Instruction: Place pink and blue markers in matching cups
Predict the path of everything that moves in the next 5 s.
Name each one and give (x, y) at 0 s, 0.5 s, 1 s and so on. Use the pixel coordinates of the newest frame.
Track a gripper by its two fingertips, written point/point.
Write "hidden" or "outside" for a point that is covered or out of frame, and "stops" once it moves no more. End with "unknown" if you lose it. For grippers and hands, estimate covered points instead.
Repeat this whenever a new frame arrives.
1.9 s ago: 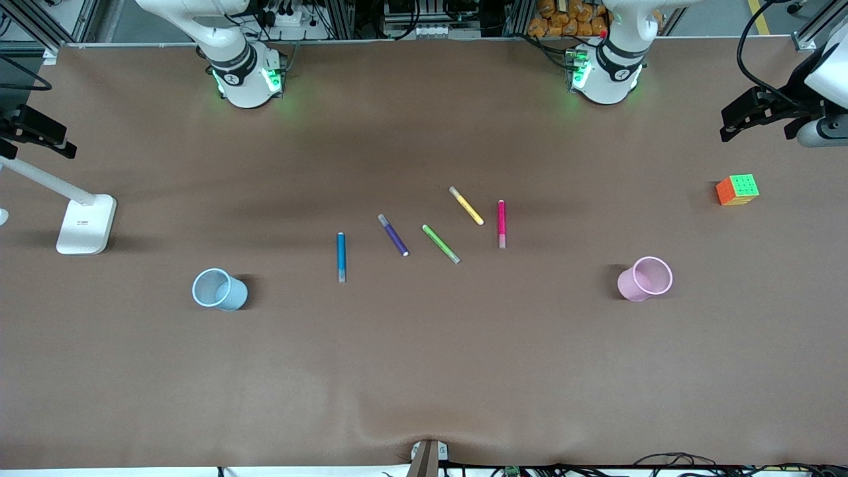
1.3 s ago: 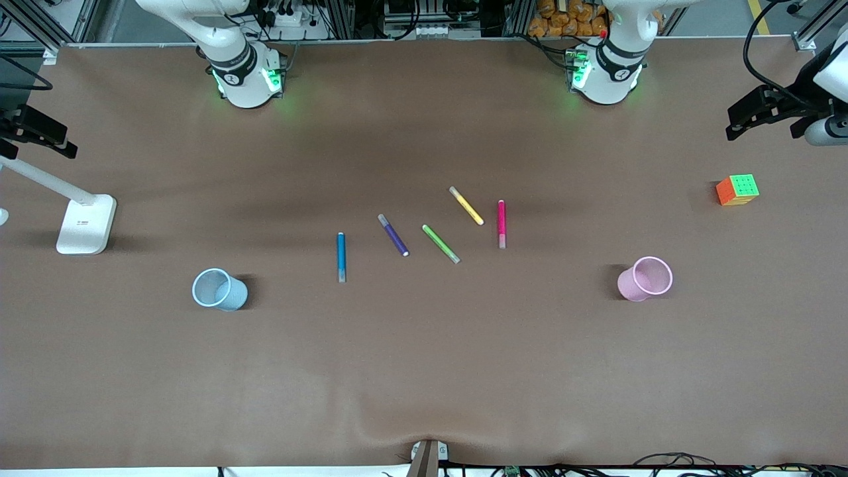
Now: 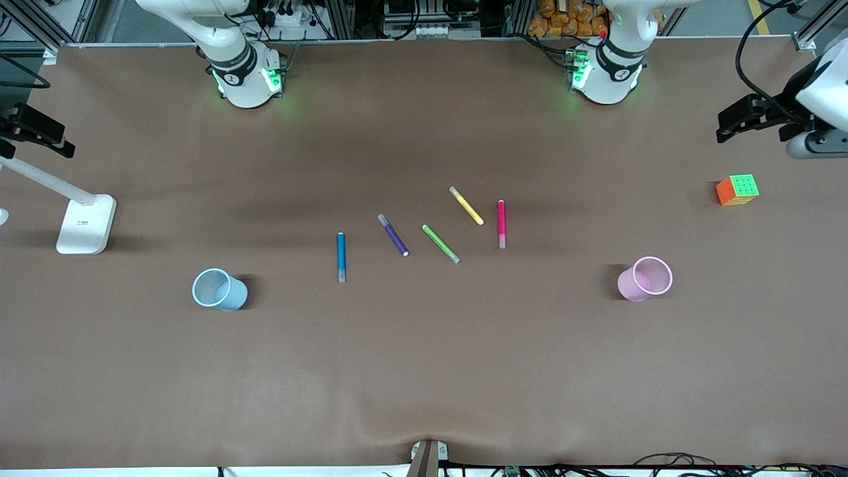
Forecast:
robot's left gripper: (721, 140)/(780, 137) (700, 152)/(757, 150) (632, 173)/(683, 172) (572, 211)/(616, 209) (520, 230)/(557, 223) (506, 239)/(542, 233) (494, 242)/(529, 237) (490, 245)/(522, 240) (496, 238)/(516, 236) (500, 238)/(512, 237) (502, 239)/(509, 238)
robot's right gripper: (15, 154)/(71, 153) (15, 154)/(71, 153) (15, 154)/(71, 153) (16, 154)/(72, 153) (17, 154)/(73, 153) (17, 154)/(73, 153) (17, 154)/(73, 153) (18, 154)/(74, 153) (27, 156)/(83, 153) (45, 160)/(101, 155) (140, 196)/(192, 182)

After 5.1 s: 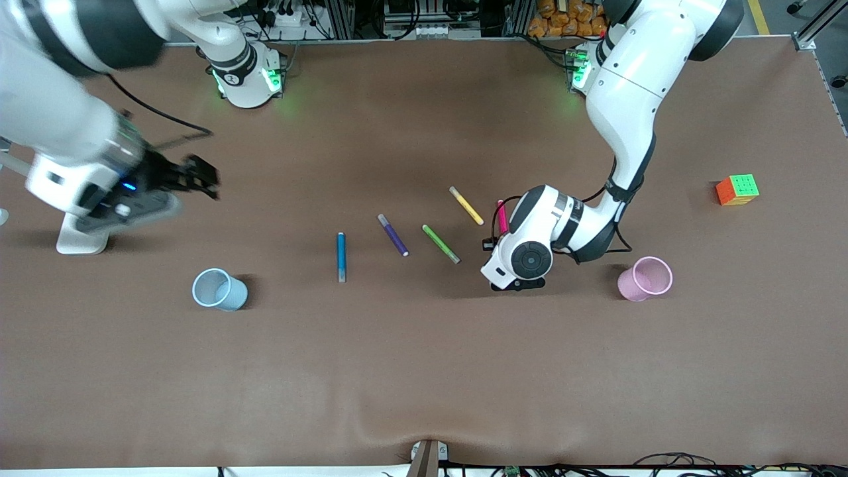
pink marker: (504, 224) (522, 235) (588, 238) (638, 246) (658, 260) (666, 274) (669, 280) hidden hidden hidden hidden
robot's left gripper: (502, 239)/(508, 238) (521, 254)/(527, 253) (600, 259)/(607, 257) (654, 268)/(661, 264) (682, 280)/(688, 275) (689, 288)/(694, 282) (692, 293)/(697, 287) (680, 296)/(684, 290) (671, 295)/(674, 289) (664, 299)/(675, 281) (678, 310)/(706, 277)
robot's right gripper: (165, 211)/(215, 196) (248, 241)/(293, 225) (281, 269)/(321, 254) (306, 269)/(343, 259) (322, 272)/(356, 263) (322, 271)/(355, 262) (327, 274)/(360, 264) (327, 272)/(360, 263) (331, 270)/(356, 263) (342, 265)/(347, 263) (340, 274)/(346, 272)

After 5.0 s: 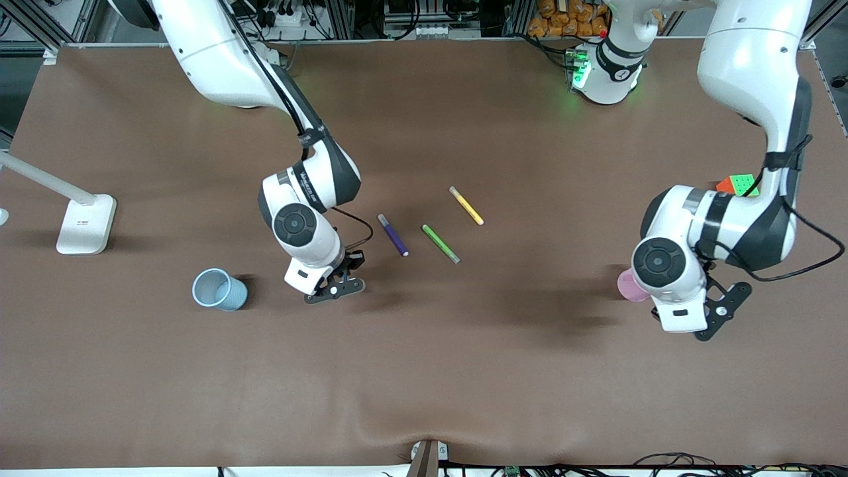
blue marker: hidden (318, 294) (273, 316) (242, 314) (229, 303) (221, 295) (216, 289) stops
robot's left gripper: (677, 310)/(704, 277) (703, 303)/(739, 273) (730, 288)/(774, 267) (736, 262)/(779, 242) (736, 227)/(786, 212) (735, 199)/(790, 192) (740, 176)/(797, 168) (725, 164)/(782, 158) (728, 155)/(786, 148) stops
robot's right gripper: (340, 273)/(346, 272) (315, 298)/(322, 295) (271, 327)/(279, 324) (236, 323)/(243, 319) (233, 302)/(239, 296) (223, 303)/(228, 297) (227, 295)/(231, 288) (228, 292)/(231, 285) (224, 289)/(227, 283) (219, 289)/(222, 283) (214, 297)/(223, 276)

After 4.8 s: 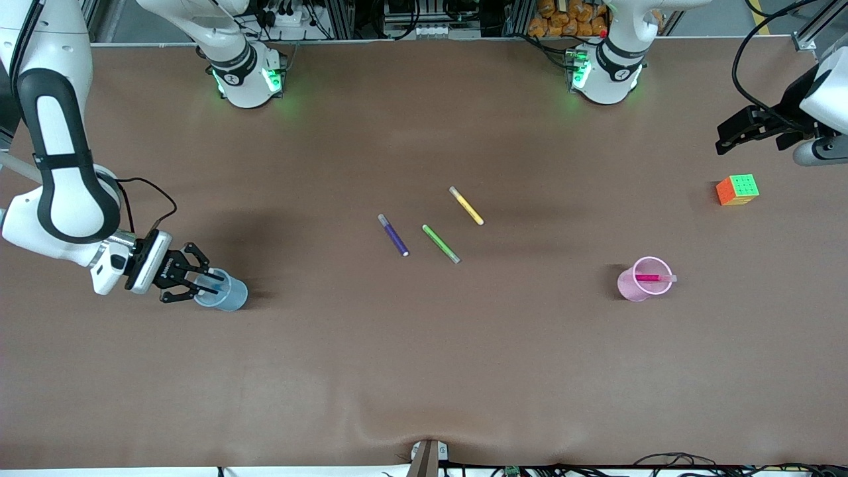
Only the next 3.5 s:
robot's right gripper: (218, 291)/(222, 281) (203, 306)/(219, 269) (195, 311)/(215, 274) (165, 299)/(194, 264) (133, 268)/(170, 240) (97, 225)/(141, 212) (55, 179)/(104, 180) (35, 165)/(87, 169)

